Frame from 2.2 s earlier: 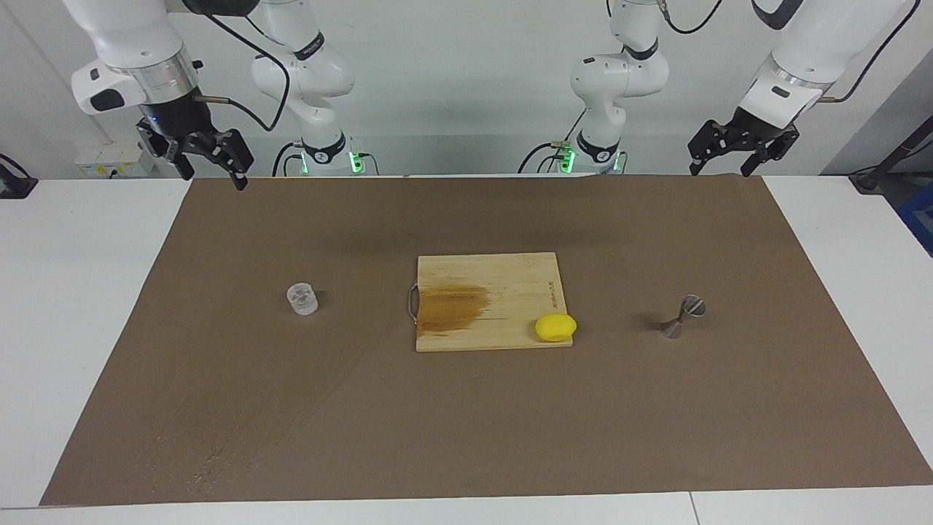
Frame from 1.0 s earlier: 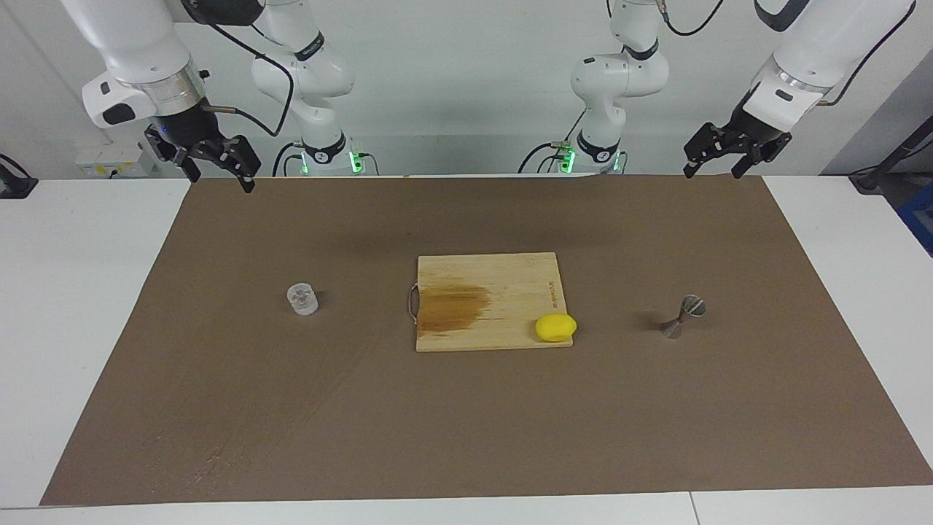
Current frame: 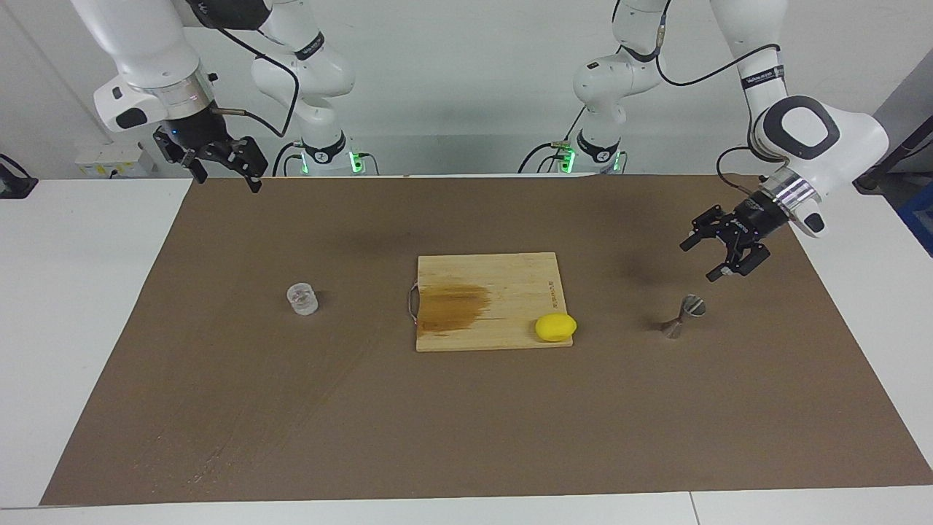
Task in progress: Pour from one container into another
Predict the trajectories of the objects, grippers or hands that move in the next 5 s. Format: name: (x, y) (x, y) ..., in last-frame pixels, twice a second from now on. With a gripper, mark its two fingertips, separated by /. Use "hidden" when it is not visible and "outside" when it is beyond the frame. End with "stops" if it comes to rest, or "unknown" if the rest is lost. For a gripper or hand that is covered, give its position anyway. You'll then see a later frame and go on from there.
metal jigger: (684, 316) (684, 316) (684, 316) (683, 316) (678, 316) (638, 310) (536, 294) (468, 287) (454, 293) stops
robot's left gripper: (712, 278)/(686, 251) (734, 295)/(695, 268) (720, 311)/(682, 285) (711, 316)/(677, 293) (702, 315)/(681, 301) (661, 308)/(643, 290) (546, 295)/(529, 275) (472, 284)/(458, 264) (461, 298)/(448, 279) stops
robot's right gripper: (205, 179)/(255, 188) (204, 183)/(255, 191) (207, 189)/(258, 197) (208, 189)/(258, 197) (208, 188)/(259, 196) (209, 188)/(259, 196) (208, 188)/(259, 196) (218, 190)/(258, 208) (248, 233)/(262, 265) (262, 267)/(262, 303) (276, 280)/(273, 314)

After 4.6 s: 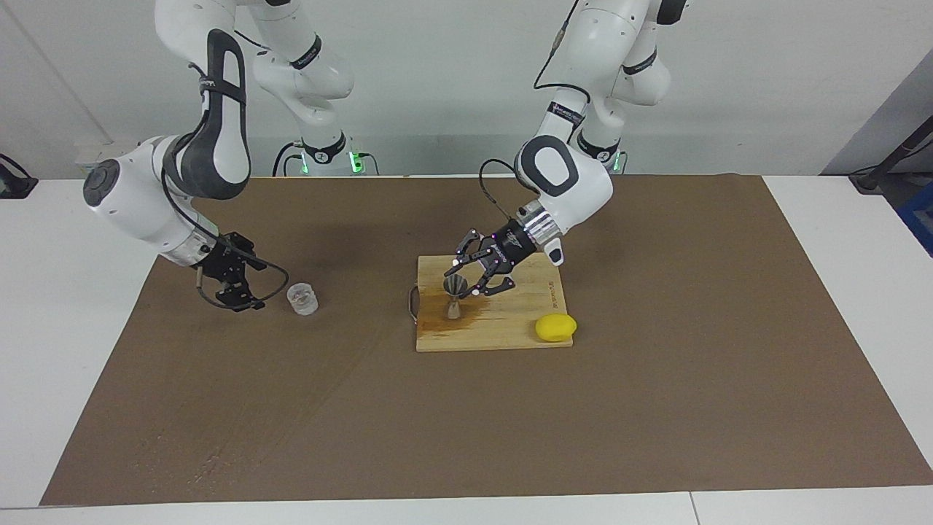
small clear glass: (302, 299) (302, 299) (302, 299) (302, 299) (301, 299) (328, 302) (369, 301) (409, 288) (428, 281) (424, 285) (425, 288)
robot's left gripper: (460, 299)/(447, 280) (462, 301)/(449, 282) (466, 303)/(449, 278) (479, 302)/(454, 266) (557, 304)/(532, 269) (695, 334)/(673, 308) (704, 311)/(724, 290) (694, 224)/(741, 221) (689, 212)/(737, 211) (699, 197)/(747, 196) (691, 186)/(739, 186)
robot's right gripper: (263, 270)/(261, 305) (279, 282)/(277, 316) (295, 289)/(294, 322) (305, 294)/(305, 319) (306, 299)/(305, 317) (329, 303)/(327, 323) (374, 300)/(371, 320) (410, 292)/(409, 312) (425, 278)/(429, 298) (416, 287)/(420, 306) (422, 289)/(429, 308)

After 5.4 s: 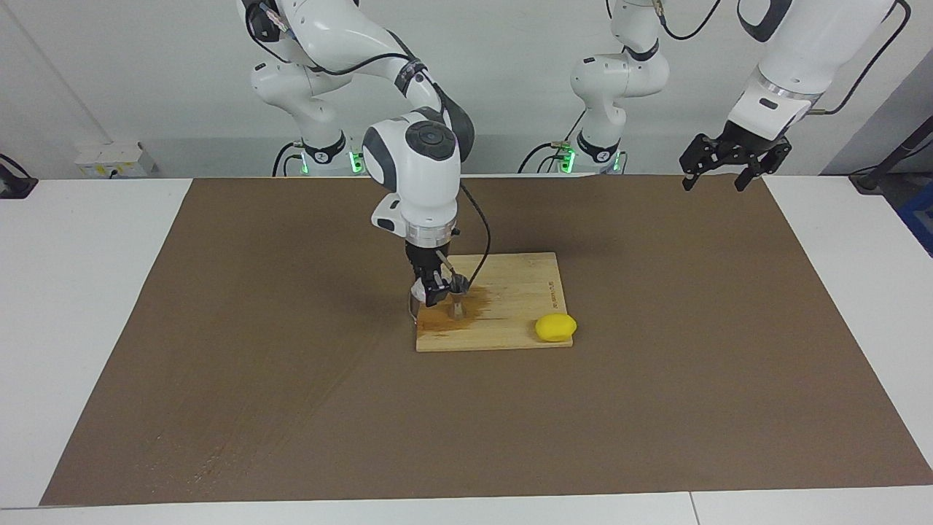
small clear glass: (427, 287) (429, 286) (431, 285) (433, 284) (435, 282) (437, 281) (437, 281) (434, 282) (430, 284) (430, 285) (399, 303)
robot's right gripper: (421, 286)/(430, 304) (421, 286)/(432, 303) (423, 285)/(436, 302) (426, 284)/(440, 300) (427, 284)/(443, 299) (426, 285)/(441, 299) (430, 282)/(446, 297) (426, 283)/(439, 299) (425, 283)/(437, 300) (427, 282)/(437, 300) (391, 303)/(396, 323)

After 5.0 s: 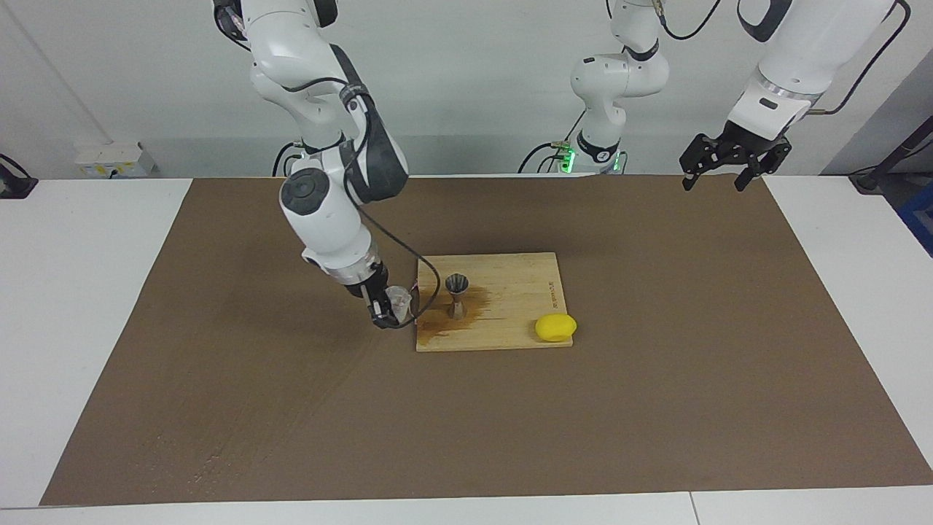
small clear glass: (398, 303) (338, 310) (309, 306) stops
robot's right gripper: (390, 304)/(394, 323) (334, 308)/(334, 327) (308, 304)/(309, 322) (301, 292)/(300, 326) (283, 275)/(289, 305) (273, 273)/(306, 290) (245, 245)/(292, 255) (210, 208)/(260, 219) (214, 210)/(263, 218) (226, 212)/(276, 217) (229, 202)/(278, 209)

